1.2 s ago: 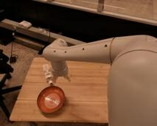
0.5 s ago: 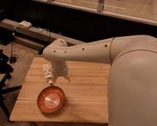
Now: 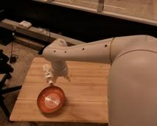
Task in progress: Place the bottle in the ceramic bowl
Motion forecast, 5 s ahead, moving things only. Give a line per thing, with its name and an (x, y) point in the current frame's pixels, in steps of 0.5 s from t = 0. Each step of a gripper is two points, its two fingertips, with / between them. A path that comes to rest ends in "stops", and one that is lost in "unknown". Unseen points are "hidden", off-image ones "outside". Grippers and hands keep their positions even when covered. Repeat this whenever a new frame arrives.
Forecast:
robot's right gripper: (55, 83)/(70, 82) (55, 83)/(70, 82) (55, 83)/(70, 81) (49, 80)/(63, 76) (44, 76)/(57, 71) (42, 76)/(54, 71) (40, 77)/(52, 72) (40, 78)/(52, 73) (40, 79)/(52, 75) (44, 80)/(50, 77) (47, 76)/(48, 76)

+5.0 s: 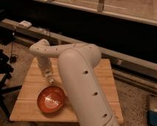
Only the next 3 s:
clear plastic bottle: (48, 73) (50, 79) (51, 88) (52, 92) (53, 93) (51, 95) (50, 96)
robot's right gripper: (47, 76)/(48, 76) (50, 81)/(51, 80) (50, 90)/(51, 89) (46, 97)/(55, 92) (43, 99)/(60, 91) stops

